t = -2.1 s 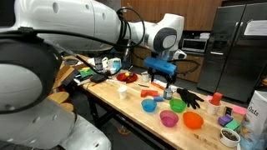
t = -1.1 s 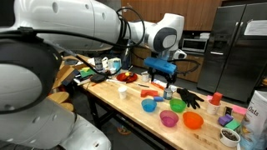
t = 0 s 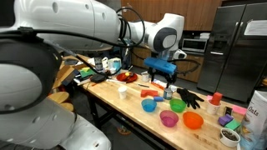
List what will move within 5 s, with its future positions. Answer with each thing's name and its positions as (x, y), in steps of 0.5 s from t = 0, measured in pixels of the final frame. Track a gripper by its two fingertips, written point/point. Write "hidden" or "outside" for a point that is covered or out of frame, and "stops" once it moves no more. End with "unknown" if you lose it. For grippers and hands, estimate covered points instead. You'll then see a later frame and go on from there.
gripper: (167, 88)/(153, 82) (172, 86)/(158, 81) (178, 77)/(163, 77) (172, 79)/(159, 80) (165, 86)/(154, 85) (163, 92)/(152, 89) (161, 96)/(151, 93) (158, 98)/(148, 95) (155, 99)/(146, 95) (160, 100)/(150, 96) (158, 99)/(147, 95)

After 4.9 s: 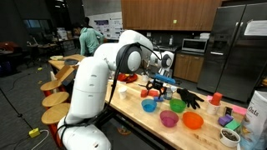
gripper: (158, 99)/(148, 95) (158, 98)/(148, 94) (158, 103)/(147, 99) (156, 106)/(148, 102) (153, 104)/(150, 103) (152, 104)/(151, 104) (154, 104)/(151, 102) (157, 104)/(149, 100) (158, 105)/(148, 99) (159, 103)/(150, 99) (164, 101)/(154, 98)

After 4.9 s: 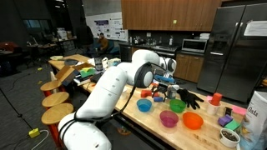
blue plastic bowl: (144, 105) (144, 105) (144, 105) (144, 105) (144, 105) (144, 105) (144, 105) (144, 105) (145, 105) (146, 105) (149, 107)
gripper: (163, 102)/(153, 98) (166, 98)/(155, 96) (169, 94)/(158, 94) (168, 90)/(157, 92) (162, 91)/(152, 95) (153, 100)/(143, 104) (150, 107)/(139, 109) (150, 108)/(139, 110) (151, 103)/(142, 108) (147, 107)/(139, 112) (147, 111)/(142, 113)

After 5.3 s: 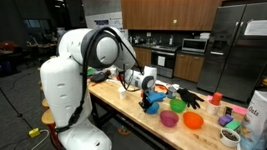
blue plastic bowl: (152, 108) (157, 106) (162, 105) (165, 105) (162, 108) (161, 111) (164, 117) (166, 117) (167, 112) (166, 112) (165, 116)
gripper: (147, 112)/(145, 112) (153, 109)/(153, 109) (160, 106)/(160, 106) (159, 108)/(158, 108) (155, 109)/(154, 109) (152, 112)/(152, 112) (157, 117)/(156, 117) (158, 115)/(157, 114) (159, 111)/(158, 111) (158, 110)/(157, 110) (157, 115)/(157, 114)

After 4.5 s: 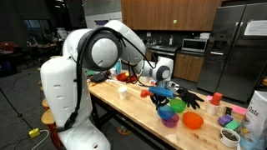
blue plastic bowl: (166, 112) (165, 116) (165, 119) (165, 120) (165, 120) (164, 118) (164, 116) (170, 118) (178, 119) (186, 116) (194, 114)
pink plastic bowl: (170, 119) (167, 120) (164, 121) (165, 122) (165, 121) (164, 119) (164, 117) (170, 119) (178, 120) (186, 118) (194, 115)
gripper: (158, 110)/(157, 110) (157, 114)/(156, 114) (157, 116)/(156, 115) (161, 116)/(153, 112) (162, 116)/(150, 110) (160, 116)/(150, 111) (156, 114)/(155, 113) (165, 108)/(164, 107) (168, 115)/(167, 115) (174, 115)/(173, 115) (181, 111)/(181, 111)

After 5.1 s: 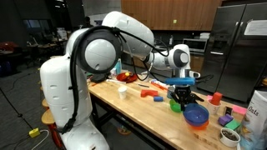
blue plastic bowl: (196, 114) (201, 124) (202, 126) (205, 121) (208, 116) (205, 115) (202, 117) (200, 120) (199, 120) (198, 121) (194, 122)
pink plastic bowl: (196, 116) (201, 126) (202, 128) (205, 122) (207, 117) (205, 116) (202, 118) (200, 121) (199, 121) (198, 122) (194, 123)
gripper: (183, 111)/(182, 111) (189, 119)/(188, 119) (189, 122)/(188, 121) (190, 120)/(189, 120) (196, 113)/(195, 113) (196, 114)/(195, 114) (193, 118)/(192, 118) (196, 119)/(189, 120) (198, 120)/(184, 120) (192, 123)/(179, 122) (186, 125)/(182, 124)

